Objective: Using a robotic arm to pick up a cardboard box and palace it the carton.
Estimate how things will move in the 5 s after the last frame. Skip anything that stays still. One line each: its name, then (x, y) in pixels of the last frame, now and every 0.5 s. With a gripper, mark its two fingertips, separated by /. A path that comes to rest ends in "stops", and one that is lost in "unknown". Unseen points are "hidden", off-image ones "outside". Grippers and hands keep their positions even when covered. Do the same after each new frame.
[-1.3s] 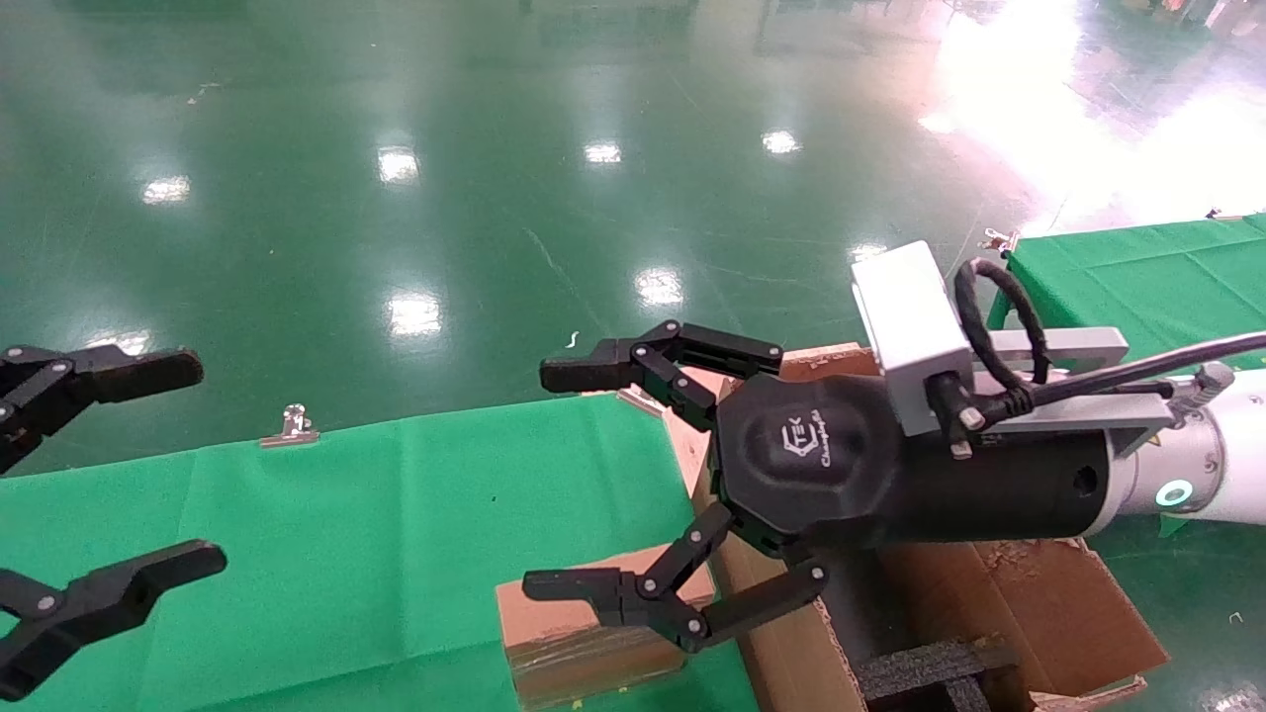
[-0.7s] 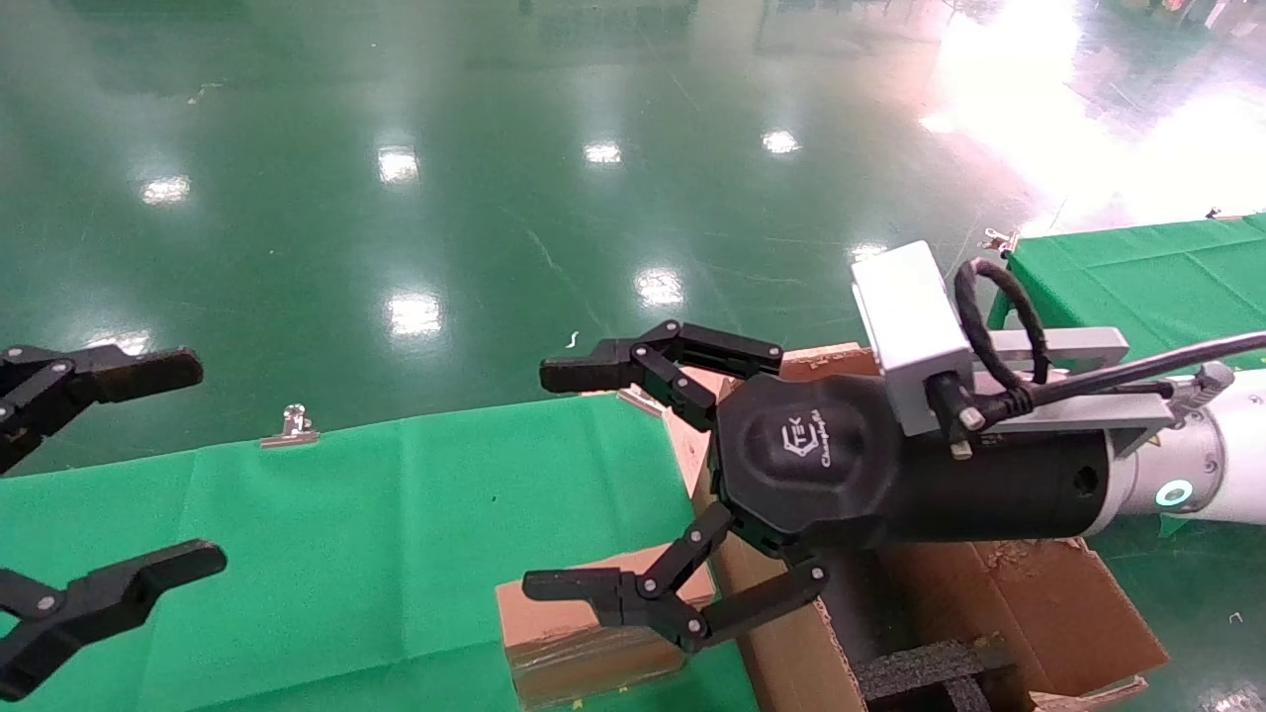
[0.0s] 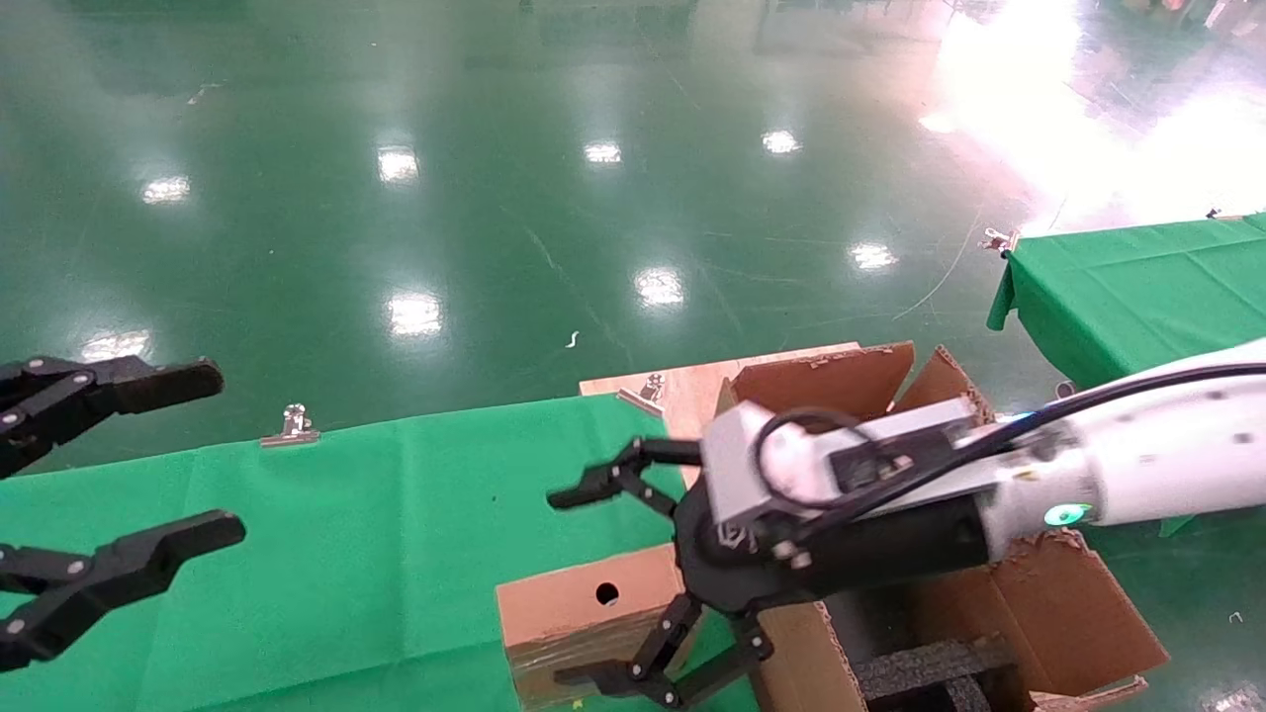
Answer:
small brown cardboard box: (603, 625) (603, 625) (603, 625) (603, 625) (598, 615) (593, 605) (587, 464) (595, 361) (764, 327) (913, 350) (963, 374)
robot's left gripper: (65, 559)/(45, 401) (89, 514)/(75, 424) (96, 477)/(91, 452) (95, 471)/(93, 457) (94, 495)/(85, 437) (76, 541)/(58, 409) (55, 571)/(34, 395) stops
robot's right gripper: (557, 661)/(549, 519) (609, 665)/(589, 556) (637, 645)/(605, 550) (640, 641)/(606, 551) (634, 637)/(605, 558) (621, 619)/(606, 576) (610, 496)/(604, 475) (627, 362)/(622, 342) (761, 323)/(758, 304) (941, 359)/(942, 342) (980, 368)/(983, 352)

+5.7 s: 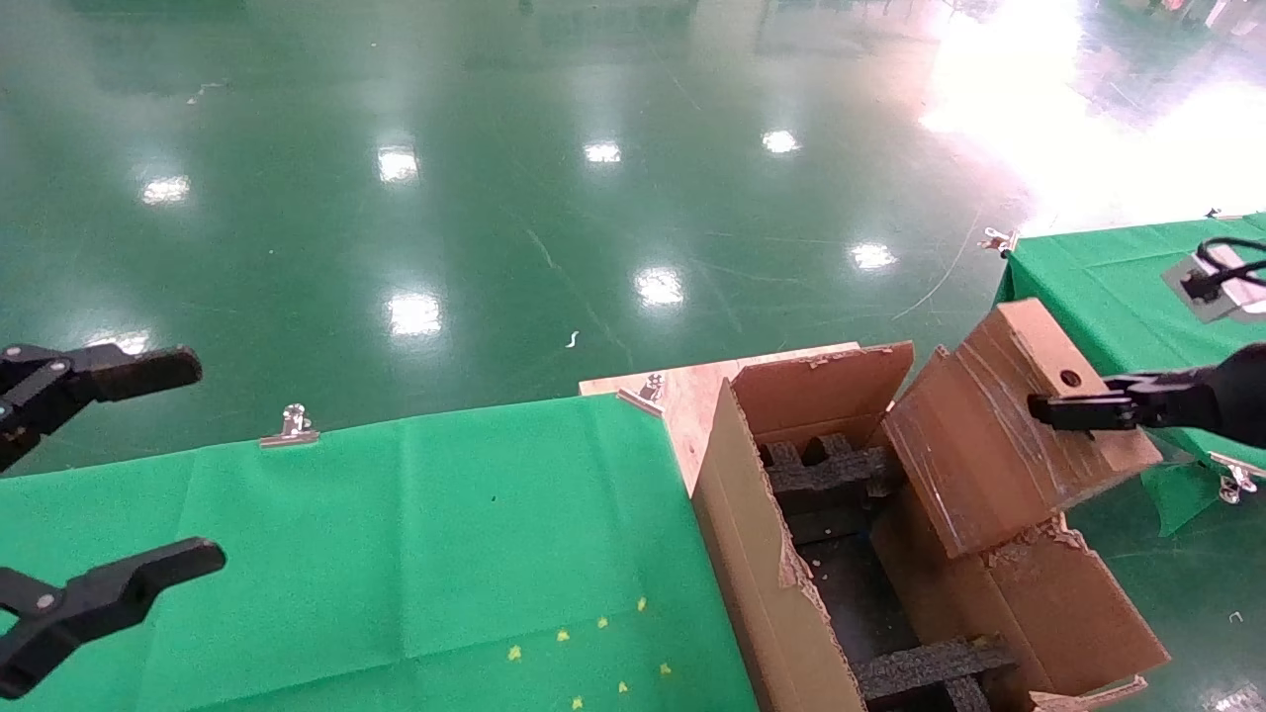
small brown cardboard box: (1015, 427) (1011, 437) (1006, 486) (989, 502) (969, 520) (949, 534) (942, 544) (936, 551) (936, 553) (931, 564) (920, 579)
robot's right gripper: (1030, 393)/(1040, 388) (1027, 410)/(1037, 406) (1026, 451)/(1037, 447) (1002, 471)/(1013, 468) (977, 490)/(987, 486) (951, 504)/(961, 500) (940, 524)/(949, 520) (932, 538)/(941, 535) (929, 536)/(946, 529) (922, 507)/(958, 492) (876, 393)/(927, 368)

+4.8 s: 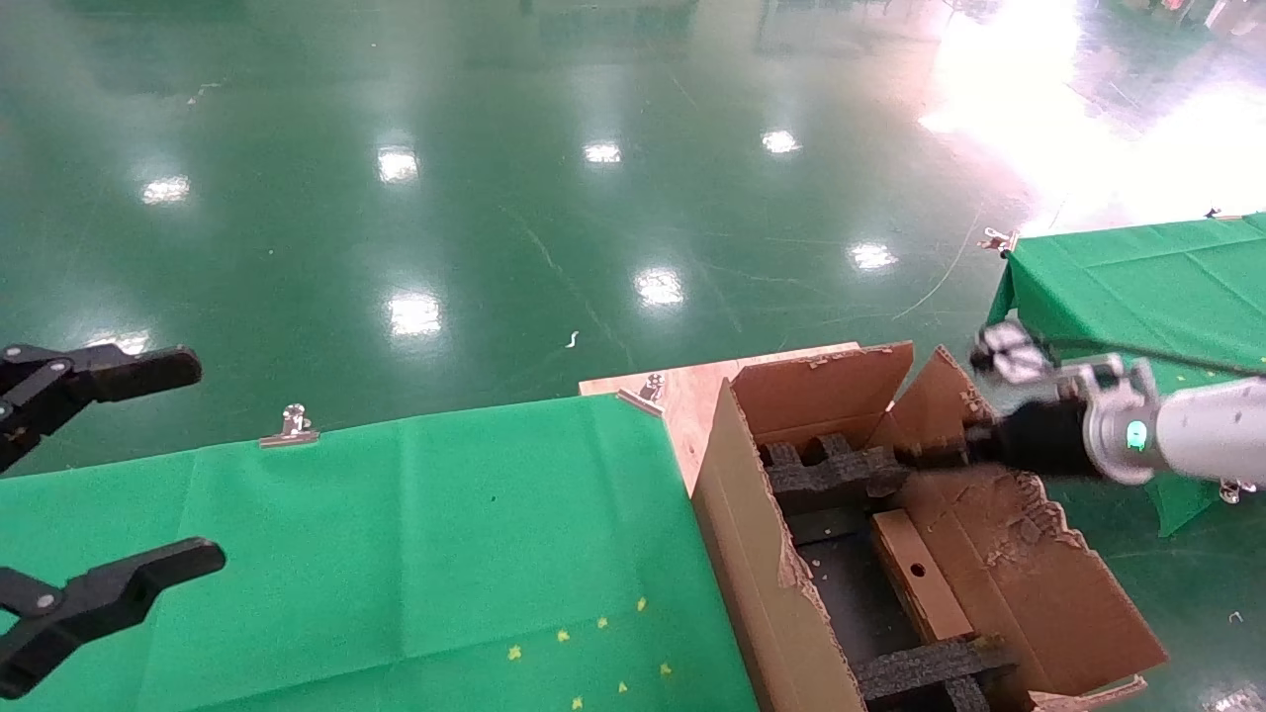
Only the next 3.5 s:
robot's right gripper: (904, 447)/(951, 425) (812, 334)/(863, 303) (766, 317)/(815, 284) (697, 347)/(740, 302) (621, 392)/(656, 325) (564, 457)/(588, 354) (532, 553)/(542, 396) (528, 591)/(531, 414)

